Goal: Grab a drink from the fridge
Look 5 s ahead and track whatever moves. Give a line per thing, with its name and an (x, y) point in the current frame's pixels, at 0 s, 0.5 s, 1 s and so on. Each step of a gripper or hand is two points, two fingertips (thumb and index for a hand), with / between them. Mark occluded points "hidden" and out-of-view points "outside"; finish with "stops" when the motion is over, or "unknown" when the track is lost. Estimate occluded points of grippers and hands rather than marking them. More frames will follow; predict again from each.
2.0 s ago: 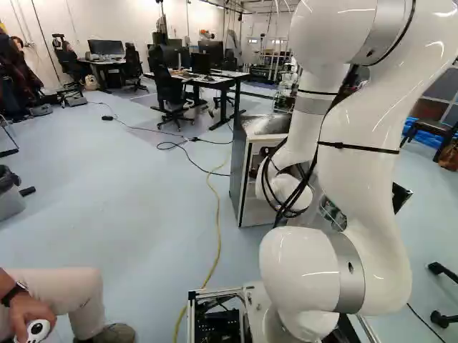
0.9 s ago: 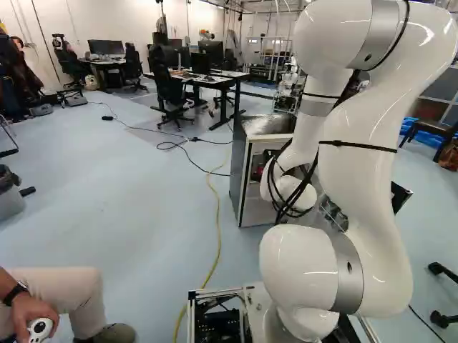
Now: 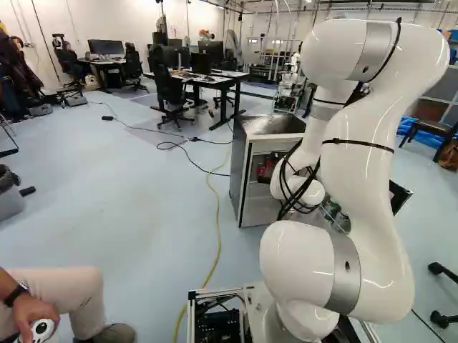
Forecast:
hand on the left: (28, 342)/(55, 332) (28, 342)/(55, 332) (30, 340)/(56, 329) (38, 338)/(61, 330) (57, 322)/(76, 317) (70, 310)/(86, 302) (72, 307)/(88, 298) stops
hand on the right: outside outside outside outside (61, 324)/(79, 335) (65, 320)/(83, 331) (67, 317)/(86, 329) stops

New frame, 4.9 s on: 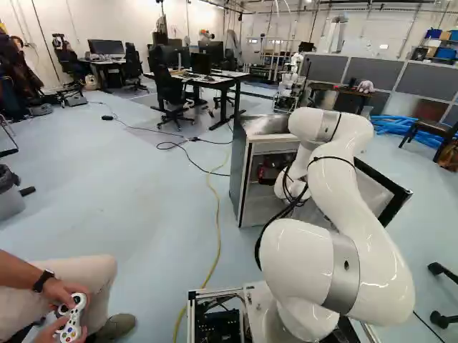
hand on the left: (73, 306)/(89, 300) (73, 300)/(89, 306) (72, 300)/(89, 307) (72, 303)/(89, 306) (72, 306)/(89, 306) (72, 308)/(89, 305) (71, 308)/(89, 305) (68, 310)/(89, 306) (65, 312)/(89, 307) stops
hand on the right: (68, 317)/(85, 328) (67, 319)/(86, 328) (67, 319)/(86, 328) (68, 318)/(86, 328) (68, 318)/(85, 328) (68, 318)/(85, 328) (67, 324)/(85, 328) (65, 332)/(85, 329) (66, 330)/(85, 330) (69, 329)/(85, 330) (69, 328)/(85, 330)
robot's right gripper: (258, 179)/(277, 176) (258, 178)/(276, 175) (258, 178)/(274, 175) (259, 177)/(272, 175) (257, 177)/(270, 174) (255, 174)/(267, 171) (254, 172)/(266, 169) (256, 171)/(262, 169) (256, 171)/(262, 170) (257, 173)/(263, 172) (259, 174)/(266, 173)

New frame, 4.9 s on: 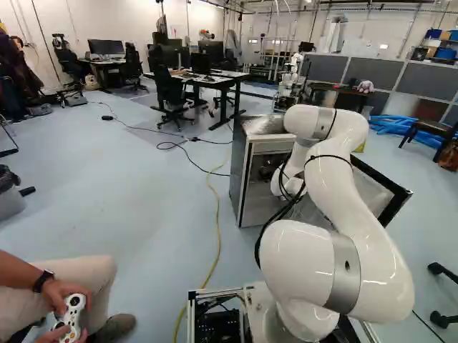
red soda can: (263, 171) (266, 172) (269, 171) (272, 170) (275, 169) (278, 168) (280, 167) (282, 166) (284, 165) (285, 163) (286, 157)
hand on the right: (69, 328)/(85, 330) (68, 327)/(85, 330) (67, 321)/(84, 330) (66, 321)/(84, 331) (63, 322)/(82, 332) stops
robot's right gripper: (259, 175)/(265, 173) (261, 174)/(268, 172) (264, 173)/(271, 172) (267, 172)/(274, 171) (271, 170)/(278, 170) (273, 168)/(281, 168) (275, 166)/(283, 165) (277, 167)/(285, 165) (279, 166)/(288, 165) (281, 164)/(289, 162) (281, 158)/(290, 156)

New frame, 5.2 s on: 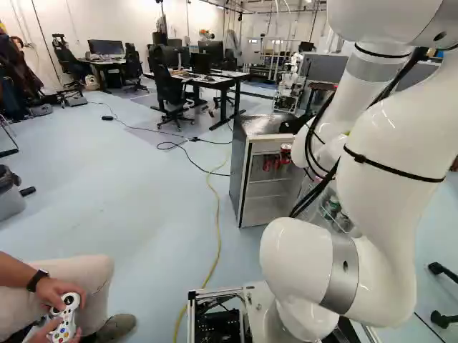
red soda can: (286, 154) (287, 146) (287, 139) (287, 132) (285, 130) (282, 128) (280, 126) (279, 125) stops
hand on the left: (62, 309)/(83, 306) (62, 309)/(83, 306) (62, 309)/(84, 305) (63, 309)/(83, 304) (64, 309)/(83, 303) (64, 309)/(83, 302) (67, 306)/(84, 302) (69, 304)/(84, 303) (71, 302)/(85, 303) (69, 303)/(85, 303) (62, 308)/(85, 302)
robot's right gripper: (282, 155)/(290, 153) (282, 147)/(291, 145) (283, 139)/(292, 137) (283, 133)/(291, 131) (281, 131)/(289, 129) (278, 129)/(286, 126) (276, 126)/(284, 123) (273, 124)/(281, 121) stops

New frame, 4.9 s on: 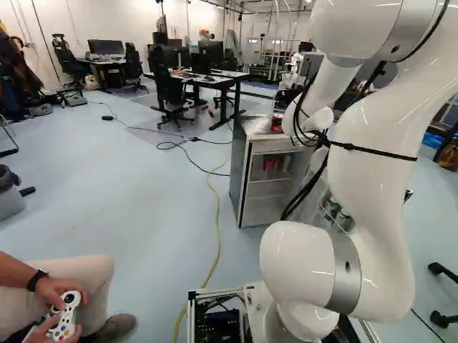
hand on the left: (62, 308)/(85, 302) (62, 308)/(84, 302) (62, 308)/(85, 302) (62, 308)/(85, 302) (62, 308)/(85, 302) (61, 308)/(85, 302) (59, 308)/(84, 302) (56, 309)/(84, 303) (54, 311)/(84, 303) stops
hand on the right: (58, 318)/(79, 327) (57, 317)/(80, 326) (57, 318)/(80, 326) (57, 318)/(80, 326) (58, 322)/(81, 325) (60, 329)/(81, 325) (62, 334)/(81, 324) (62, 334)/(81, 324) (62, 334)/(81, 324) (61, 327)/(81, 325) (61, 318)/(82, 326)
robot's right gripper: (273, 123)/(281, 122) (273, 122)/(281, 122) (274, 117)/(282, 116) (273, 116)/(281, 115) (273, 119)/(281, 118) (274, 122)/(282, 120) (274, 122)/(282, 121) (268, 122)/(290, 119) (269, 124)/(292, 121) (272, 127)/(296, 124) (280, 130)/(306, 128)

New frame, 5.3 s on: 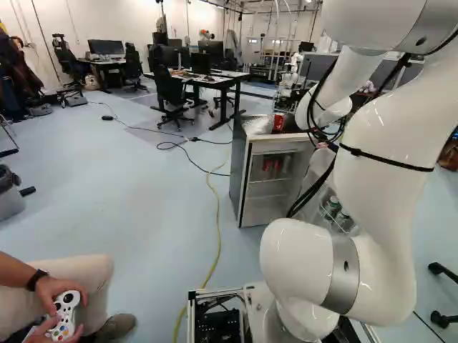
robot's right gripper: (286, 131)/(313, 130) (298, 133)/(327, 132) (314, 133)/(345, 133) (332, 136)/(368, 137) (350, 139)/(389, 144) (362, 145)/(402, 153) (366, 151)/(407, 164) (370, 154)/(410, 168) (376, 154)/(415, 168) (376, 158)/(415, 173) (372, 165)/(410, 180)

